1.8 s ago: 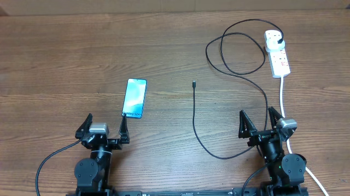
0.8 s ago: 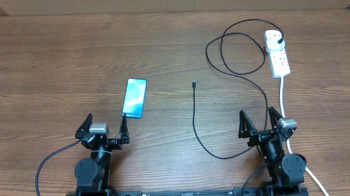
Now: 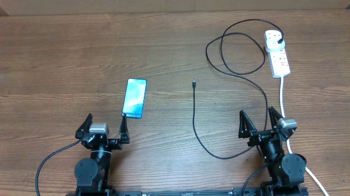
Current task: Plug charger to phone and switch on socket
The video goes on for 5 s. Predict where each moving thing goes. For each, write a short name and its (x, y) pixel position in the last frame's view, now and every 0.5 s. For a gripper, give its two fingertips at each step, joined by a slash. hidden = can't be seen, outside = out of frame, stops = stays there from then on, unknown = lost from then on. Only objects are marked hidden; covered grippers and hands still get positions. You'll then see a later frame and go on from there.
robot's left gripper: (92, 114)/(122, 115) (92, 114)/(122, 115) (92, 114)/(122, 115) (92, 114)/(122, 115) (92, 114)/(122, 115) (92, 114)/(122, 115) (92, 114)/(122, 115) (92, 114)/(122, 115) (92, 114)/(122, 115) (92, 115)/(122, 115) (85, 108)/(117, 108)
robot's right gripper: (242, 111)/(269, 108) (242, 111)/(269, 108) (242, 111)/(269, 108) (242, 111)/(269, 108) (242, 111)/(269, 108) (242, 111)/(269, 108) (242, 111)/(269, 108) (242, 111)/(269, 108) (243, 111)/(269, 108) (250, 108)/(279, 103) (254, 92)/(286, 89)

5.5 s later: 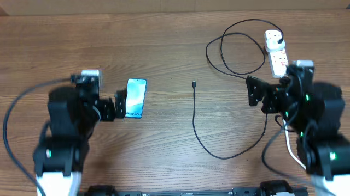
robot's left gripper: (92, 90)/(123, 91) (100, 77)/(129, 76) (114, 79)/(139, 76) (125, 91)/(149, 94) (122, 92)/(147, 94) (137, 99)/(137, 99) (136, 96)/(136, 96) (129, 89)/(142, 90) (127, 89)/(144, 92) (127, 95)/(145, 99) (125, 95)/(143, 98)
robot's right gripper: (248, 79)/(278, 79) (237, 75)/(265, 77) (232, 76)/(259, 79) stops

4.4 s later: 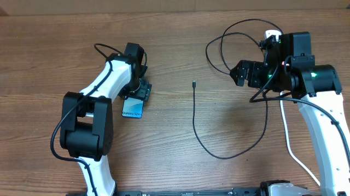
blue-screen smartphone: (135, 99) (135, 99) (135, 100) (135, 101) (135, 101) (134, 97) (133, 88) (137, 91) (144, 90) (151, 87) (157, 82)
robot's left gripper: (127, 95)/(145, 98) (125, 95)/(143, 98) (125, 100)/(143, 101) (125, 102)/(142, 101) (125, 101)/(141, 101) (125, 101)/(141, 100) (124, 86)/(140, 86) (125, 91)/(141, 88) (141, 92)/(154, 83) (148, 94)/(156, 78) (155, 89)/(160, 71)
robot's right gripper: (232, 74)/(259, 77) (232, 74)/(259, 77) (231, 75)/(258, 78) (231, 75)/(257, 79) (231, 75)/(257, 79) (231, 75)/(257, 79) (231, 75)/(257, 79) (226, 72)/(250, 76) (224, 66)/(246, 76) stops

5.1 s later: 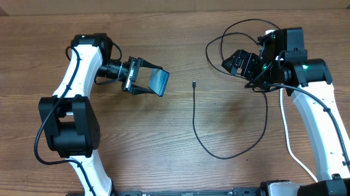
blue-screen smartphone: (158, 82) (150, 85) (144, 87) (144, 87) (144, 86) (144, 86) (144, 86) (145, 86) (145, 85) (145, 85) (147, 88)
robot's left gripper: (155, 89)/(160, 71) (147, 94)/(153, 78) (141, 96)/(147, 80) (142, 96)/(148, 80) (143, 95)/(149, 79) (143, 95)/(149, 79) (143, 95)/(149, 79) (143, 95)/(149, 79) (143, 94)/(149, 78) (143, 94)/(149, 78) (139, 96)/(149, 76)
robot's right gripper: (224, 65)/(246, 76) (192, 70)/(215, 75) (158, 85)/(178, 89) (151, 87)/(163, 91) (149, 88)/(157, 90) (148, 86)/(155, 88) (148, 87)/(153, 88) (150, 86)/(152, 87) stops

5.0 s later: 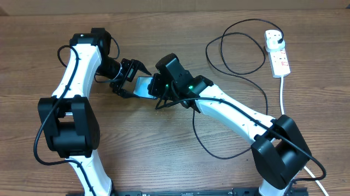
blue-screen smartphone: (147, 88) (161, 79) (168, 74) (172, 72) (175, 66) (168, 54) (162, 53) (158, 58) (156, 61) (155, 60) (155, 58)
robot's left gripper: (139, 96)/(149, 76) (137, 94)/(153, 73) (142, 89)/(158, 72) (144, 87)/(159, 72) (153, 79)/(162, 61) (152, 76)/(160, 55) (152, 72)/(158, 52) (158, 65)/(160, 59) (158, 65)/(159, 58) (155, 59)/(156, 55) (156, 58)/(157, 56)
robot's right gripper: (152, 88)/(152, 88) (166, 79)/(166, 79) (172, 73)/(172, 73) (181, 73)/(181, 73) (183, 65)/(183, 66) (169, 53)/(169, 53) (169, 54)/(169, 54) (160, 62)/(160, 62) (159, 63)/(159, 63) (155, 58)/(155, 58) (156, 57)/(156, 57)

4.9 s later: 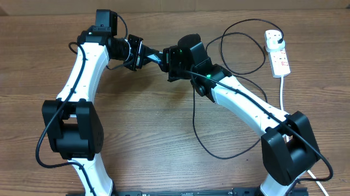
blue-screen smartphone: (155, 58) (154, 57) (153, 56) (149, 56) (141, 60) (133, 71) (127, 72) (109, 59) (107, 64) (121, 77) (124, 79)
robot's left gripper: (156, 58)/(157, 55) (155, 56)/(155, 55) (154, 55)/(154, 55) (151, 57)/(151, 57) (135, 62)/(135, 61) (140, 71)/(140, 71) (137, 78)/(137, 78) (105, 51)/(105, 51) (115, 63)/(115, 62) (127, 78)/(127, 78) (130, 78)/(130, 78)
robot's right gripper: (156, 57)/(156, 57) (155, 56)/(155, 56) (153, 55)/(153, 57) (146, 55)/(148, 62) (175, 43)/(180, 52) (198, 69)/(210, 73) (204, 79)/(212, 81) (200, 77)/(209, 77) (199, 81)/(207, 81) (194, 86)/(200, 86) (194, 83)/(198, 83)

